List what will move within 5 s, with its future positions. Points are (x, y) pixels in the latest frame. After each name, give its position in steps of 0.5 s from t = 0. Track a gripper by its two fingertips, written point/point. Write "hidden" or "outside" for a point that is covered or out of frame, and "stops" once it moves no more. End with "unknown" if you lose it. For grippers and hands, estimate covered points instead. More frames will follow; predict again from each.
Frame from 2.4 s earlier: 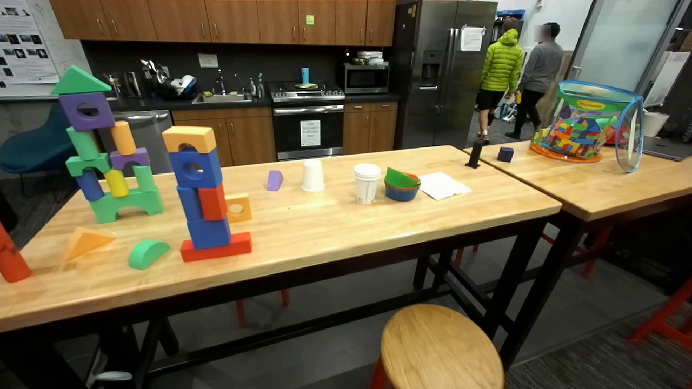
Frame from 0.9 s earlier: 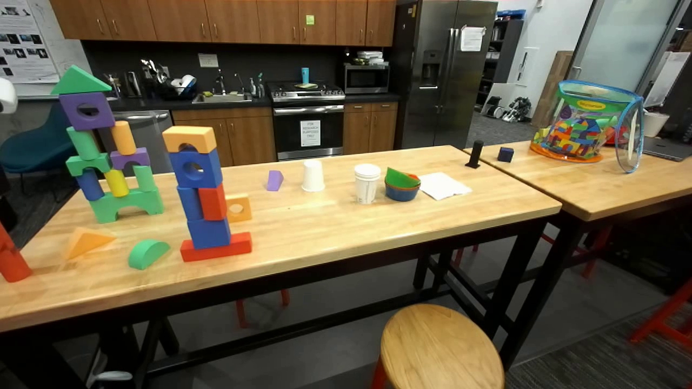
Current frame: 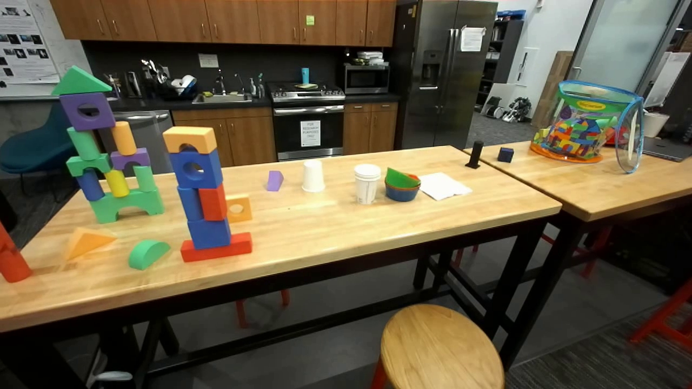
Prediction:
robot gripper: outside outside outside outside outside outside (9, 187)/(22, 169) (10, 197)/(23, 178) (11, 201)/(24, 181) (20, 203)/(30, 184) (27, 204)/(36, 185)

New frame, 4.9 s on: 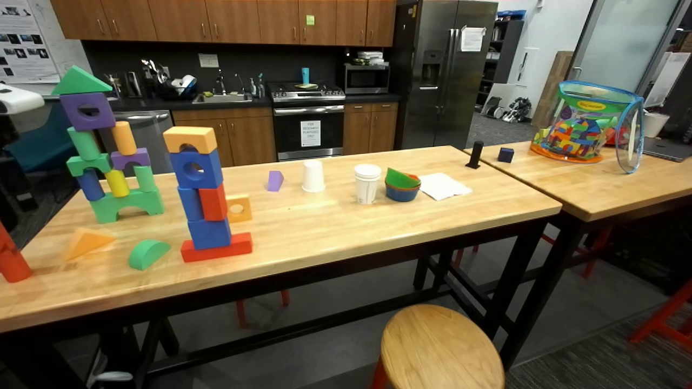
robot gripper: (24, 204)/(33, 185) (36, 205)/(44, 187) (53, 209)/(59, 191) (61, 213)/(66, 194) (59, 212)/(63, 194) (54, 214)/(59, 195) (51, 215)/(56, 197) (51, 215)/(56, 197) (49, 217)/(54, 198) (41, 222)/(47, 203) (37, 235)/(42, 215)

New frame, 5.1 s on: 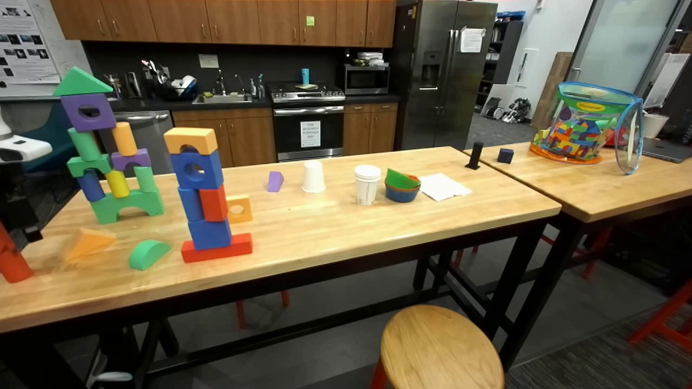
robot gripper: (36, 239)/(41, 218) (36, 239)/(42, 218) (47, 241)/(52, 220) (52, 244)/(58, 224) (57, 246)/(61, 225) (60, 247)/(64, 227) (60, 246)/(65, 226) (67, 246)/(70, 225) (73, 244)/(76, 223) stops

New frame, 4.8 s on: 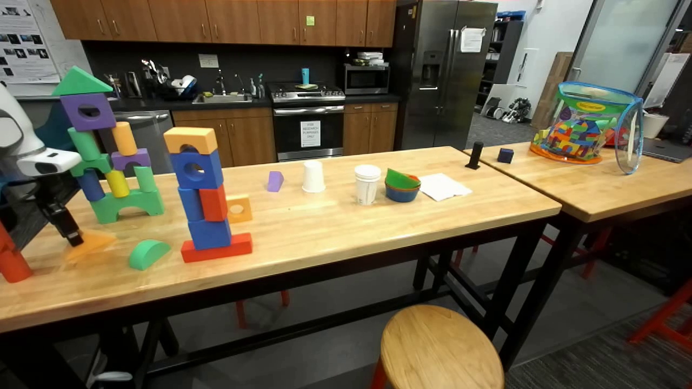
orange triangular block: (88, 242) (88, 241) (86, 240) (54, 225) (24, 211) (8, 180) (4, 174) (3, 175) (3, 175) (3, 167) (5, 148)
robot gripper: (77, 244)/(80, 225) (78, 242)/(80, 230) (75, 241)/(77, 231) (40, 227)/(44, 217) (9, 213)/(16, 203) (1, 182)/(2, 172) (0, 176)/(0, 167) (0, 177)/(0, 168) (0, 177)/(0, 168) (0, 168)/(0, 159) (0, 147)/(0, 138)

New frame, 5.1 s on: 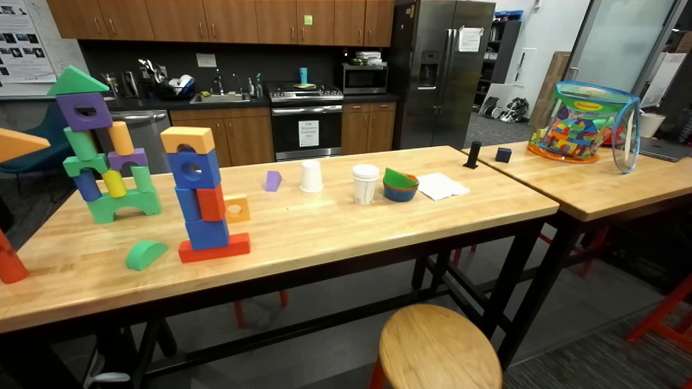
orange triangular block: (5, 145) (11, 141) (8, 145) (13, 143) (18, 142) (33, 109) (47, 104) (49, 104) (49, 104) (59, 101) (80, 95)
robot gripper: (0, 144)/(0, 135) (0, 140)/(0, 131) (0, 144)/(0, 134) (0, 143)/(2, 132) (0, 142)/(4, 131) (5, 111)/(17, 98) (16, 103)/(30, 90) (17, 103)/(31, 90) (17, 103)/(31, 90) (28, 100)/(42, 87) (50, 95)/(64, 80)

